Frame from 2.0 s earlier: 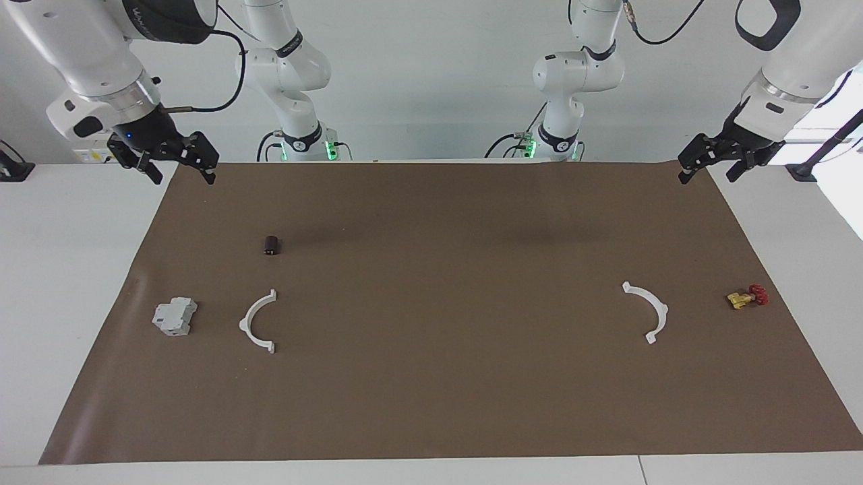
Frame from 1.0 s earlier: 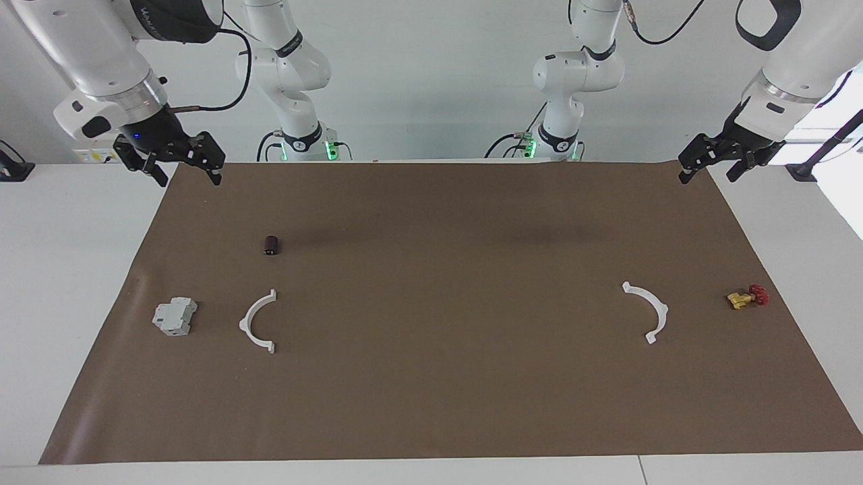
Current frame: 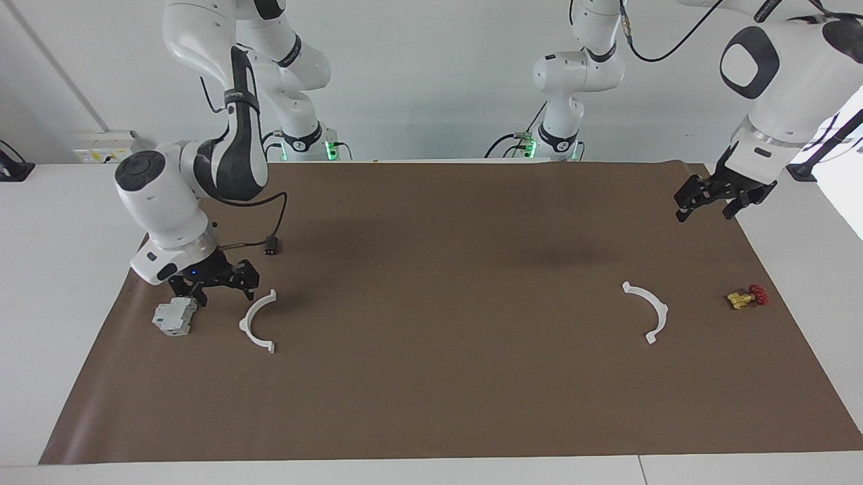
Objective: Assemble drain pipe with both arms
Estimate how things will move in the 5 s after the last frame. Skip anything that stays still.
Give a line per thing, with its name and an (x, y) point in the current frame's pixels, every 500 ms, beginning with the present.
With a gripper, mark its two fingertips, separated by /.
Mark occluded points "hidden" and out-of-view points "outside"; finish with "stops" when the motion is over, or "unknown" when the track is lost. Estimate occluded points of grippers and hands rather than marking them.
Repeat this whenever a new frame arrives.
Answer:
white half-ring pipe clamp: (258, 322) (258, 322) (258, 322) (259, 321) (303, 313) (430, 293) (441, 291) stops
white half-ring pipe clamp: (649, 310) (649, 310) (649, 310) (649, 310) (649, 310) (654, 307) (655, 302) (614, 302) (536, 301) (488, 299) (476, 296)
robot's left gripper: (680, 230)/(723, 227) (665, 287)/(704, 283) (659, 301)/(696, 296) (650, 309)/(684, 305) (660, 310)/(671, 309) (668, 309)/(676, 308) (664, 303)/(673, 302) (591, 302)/(600, 302) (527, 302)/(536, 301) (495, 301)/(503, 301) (486, 298)/(494, 297)
robot's right gripper: (211, 307)/(253, 302) (224, 321)/(257, 315) (232, 329)/(255, 324) (244, 328)/(252, 325) (340, 314)/(349, 313) (415, 299)/(423, 298) (425, 299)/(433, 297) (424, 303)/(437, 300) (358, 311)/(399, 304) (251, 253)/(298, 251) (199, 182)/(249, 184)

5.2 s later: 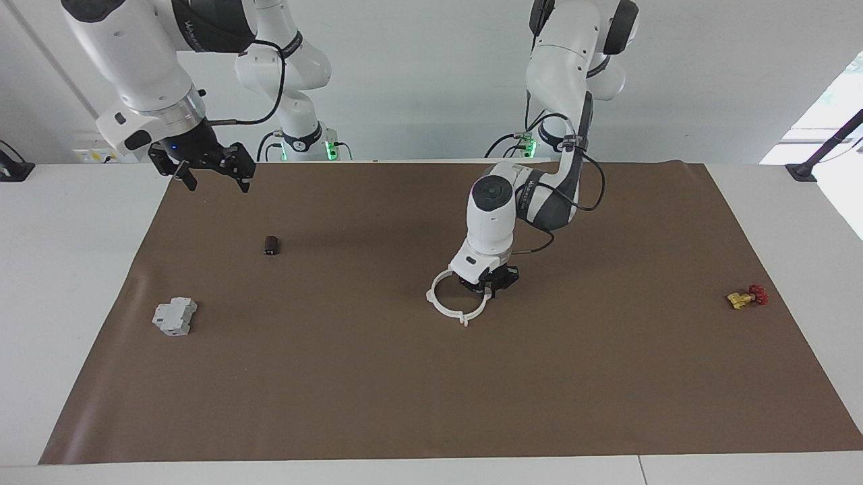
robot's left gripper: (484, 296)/(492, 295) (479, 292)/(487, 291) (479, 293)/(487, 293) (479, 295)/(487, 294) (478, 295)/(488, 294) (468, 293)/(505, 290) (536, 277)/(573, 267) (604, 261)/(643, 252) (663, 230)/(704, 225) (691, 201)/(735, 197) (688, 193)/(732, 190)
robot's right gripper: (195, 186)/(244, 188) (200, 187)/(249, 189) (199, 190)/(248, 190) (184, 191)/(232, 193) (179, 189)/(227, 190) stops

